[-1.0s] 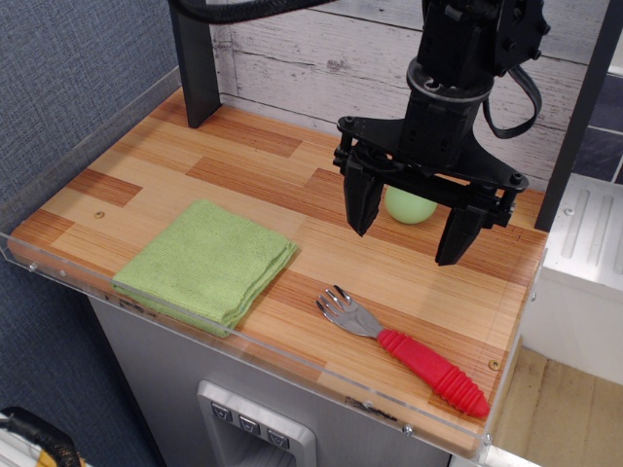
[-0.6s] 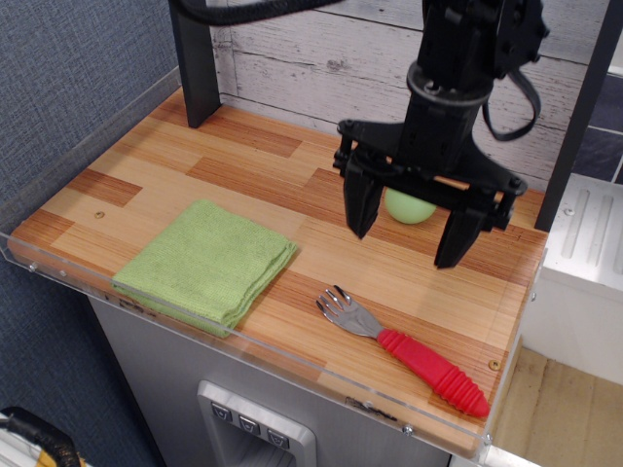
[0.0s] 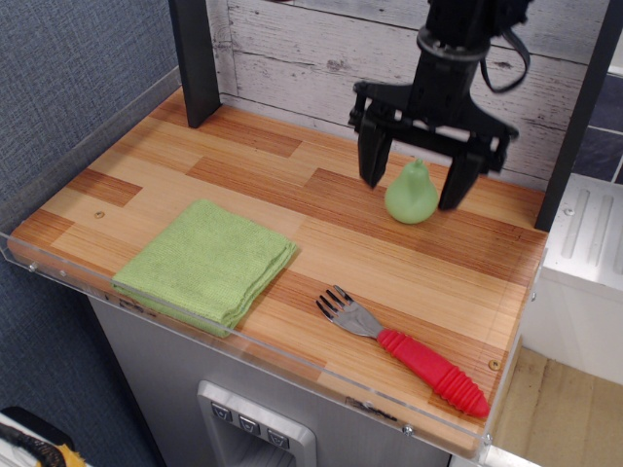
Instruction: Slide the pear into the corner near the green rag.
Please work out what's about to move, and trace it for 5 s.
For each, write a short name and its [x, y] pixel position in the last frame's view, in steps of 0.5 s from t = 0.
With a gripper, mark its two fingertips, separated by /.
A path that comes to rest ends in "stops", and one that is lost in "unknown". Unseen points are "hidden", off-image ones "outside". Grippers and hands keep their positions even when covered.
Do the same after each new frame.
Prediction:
green pear: [411, 195] [411, 194] [411, 194] [364, 174] [317, 155] [208, 156] [148, 168] [144, 173] [147, 174] [152, 175] [153, 175]
black robot gripper: [371, 186]/[446, 209] [377, 157]/[441, 179] [381, 171]/[431, 191] [342, 153]/[384, 167] [303, 135]/[336, 144] [190, 143]/[224, 146] [128, 155]/[164, 157] [116, 160]/[158, 161] [100, 161]/[168, 166] [95, 144]/[166, 149] [115, 106]/[193, 113]

